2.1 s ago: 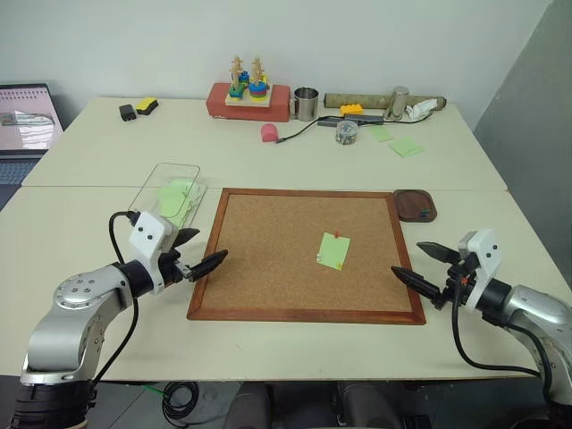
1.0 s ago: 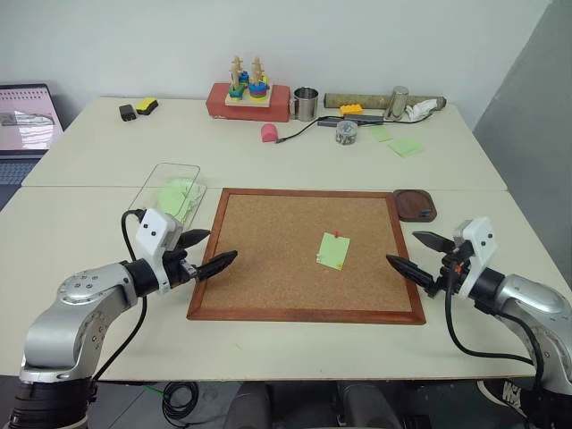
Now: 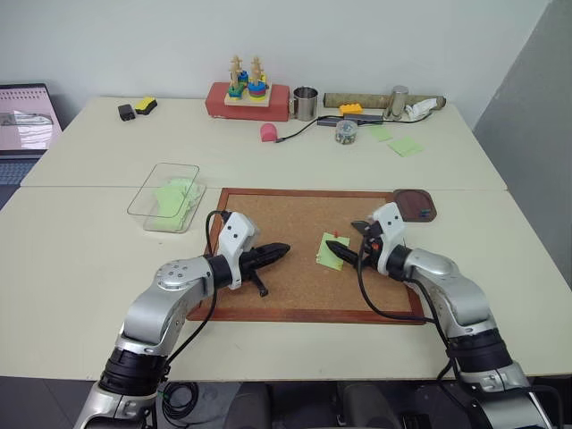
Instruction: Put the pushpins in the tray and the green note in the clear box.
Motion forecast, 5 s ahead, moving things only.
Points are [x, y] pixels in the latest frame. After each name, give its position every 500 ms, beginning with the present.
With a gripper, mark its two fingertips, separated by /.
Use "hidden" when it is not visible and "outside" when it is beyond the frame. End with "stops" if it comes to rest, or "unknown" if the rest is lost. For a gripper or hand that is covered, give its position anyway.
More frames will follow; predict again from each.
red pushpin: [336, 235] [336, 235] hidden hidden hidden hidden hidden hidden [409, 205] stops
left gripper: [290, 248]/[289, 245] [288, 258]/[287, 256] stops
right gripper: [325, 241]/[350, 223] [319, 240]/[339, 224] [326, 233]/[335, 226] [329, 222]/[333, 219] [372, 200]/[375, 198] [400, 191]/[404, 189] [402, 195]/[406, 192] [388, 209]/[405, 198] [345, 267]/[360, 239] [329, 269]/[341, 248] [329, 264]/[333, 257]

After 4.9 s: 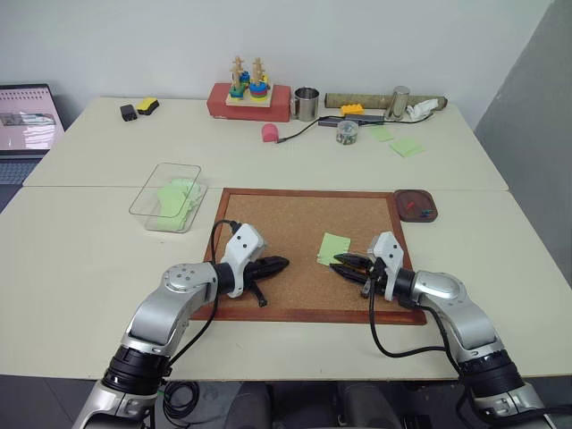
green note: [333, 251] [333, 250] [332, 249] [332, 249] [332, 249] [332, 249] [332, 249] [332, 249] [333, 247] [339, 237] [346, 228]
left gripper: [290, 262]/[288, 259] [290, 262]/[288, 259] [290, 262]/[288, 259] [290, 263]/[289, 260] [289, 263]/[287, 260] [289, 263]/[288, 261] [289, 265]/[287, 262] [289, 265]/[287, 262] [289, 262]/[287, 259] [288, 248]/[286, 245] [288, 234]/[285, 231]
right gripper: [329, 265]/[333, 256] [332, 250]/[334, 247] [358, 223]/[361, 219] [418, 201]/[422, 198] [412, 200]/[423, 195] [402, 200]/[424, 185] [334, 244]/[353, 218] [305, 260]/[320, 236] [308, 259]/[312, 252] [316, 251]/[319, 245] [324, 243]/[326, 238]

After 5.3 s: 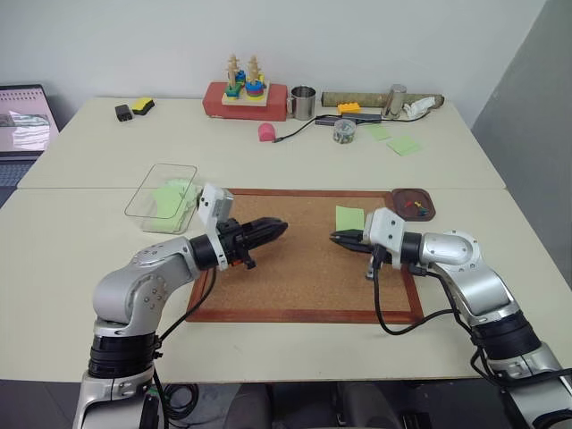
green note: [349, 222] [328, 230] [311, 223] [313, 221] [325, 212] [336, 203] [338, 202] [327, 196] [316, 189] hidden [175, 197]
left gripper: [288, 225]/[285, 223] [313, 240]/[298, 231] [332, 234]/[321, 232] [326, 230]/[324, 228] [335, 219]/[333, 218] [345, 209]/[342, 207] [345, 209]/[342, 207] [335, 201]/[332, 199] [324, 194]/[322, 192] [198, 173]/[194, 172] [161, 181]/[142, 180]
right gripper: [329, 238]/[331, 234] [315, 259]/[316, 256] [300, 259]/[302, 255] [299, 257]/[299, 253] [341, 226]/[342, 222] [383, 195]/[385, 191] [409, 184]/[414, 181] [397, 181]/[413, 173] [386, 178]/[412, 165] [330, 203]/[349, 172] [316, 205]/[335, 172]

